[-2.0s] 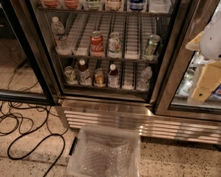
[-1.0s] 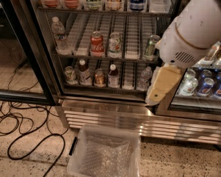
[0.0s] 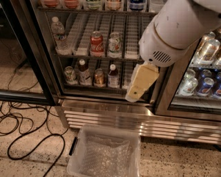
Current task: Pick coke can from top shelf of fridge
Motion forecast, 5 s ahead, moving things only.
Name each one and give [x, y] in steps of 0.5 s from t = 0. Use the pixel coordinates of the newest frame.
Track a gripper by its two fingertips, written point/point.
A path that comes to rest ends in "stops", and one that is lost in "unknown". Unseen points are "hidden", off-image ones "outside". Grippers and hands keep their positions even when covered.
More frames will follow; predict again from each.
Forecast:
robot gripper with yellow fingers: [129, 100]/[140, 45] [117, 91]/[131, 44] [105, 82]/[122, 43] [102, 79]/[120, 41] [90, 67]/[113, 36] [81, 57]/[107, 31] [78, 56]/[104, 30] [74, 50]/[100, 26] [69, 45]/[96, 21] [63, 36]/[91, 16] [54, 21]/[84, 7]

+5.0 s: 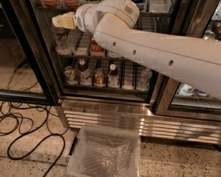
robot gripper with yellow fingers: [54, 21]/[84, 7] [50, 16]/[81, 4] [47, 11]/[78, 1] [45, 1]/[72, 0] [46, 0]/[71, 0] [45, 0]/[71, 0] [46, 0]/[73, 0] [52, 0]/[75, 0] [55, 0]/[77, 0] stops

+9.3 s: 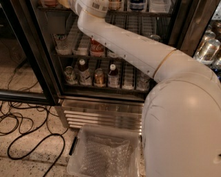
robot gripper with yellow fingers: [56, 0]/[78, 0] [56, 0]/[78, 0] [56, 0]/[78, 0] [56, 0]/[78, 0] [56, 0]/[78, 0] [56, 0]/[78, 0] [57, 0]/[78, 0] [57, 0]/[78, 0] [57, 0]/[78, 0] [55, 0]/[77, 0] [48, 0]/[75, 0]

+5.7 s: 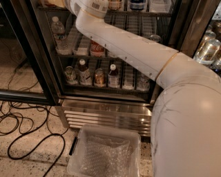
robot gripper with yellow fingers: [45, 0]/[74, 0] [54, 0]/[77, 0] [59, 0]/[79, 0] [59, 0]/[79, 0] [60, 0]/[80, 0] [62, 0]/[81, 0] outside outside outside outside outside

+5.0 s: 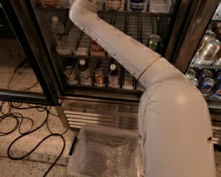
red coke can: hidden hidden hidden hidden [63, 2] [60, 5] [61, 11] [56, 20] [53, 26] [55, 40] [62, 52]
robot gripper with yellow fingers: outside outside outside outside outside [54, 7]/[69, 3] [52, 15]/[69, 10] [48, 24]/[64, 18] [46, 29]/[62, 24] [47, 43]/[64, 38] [53, 55]/[71, 50]

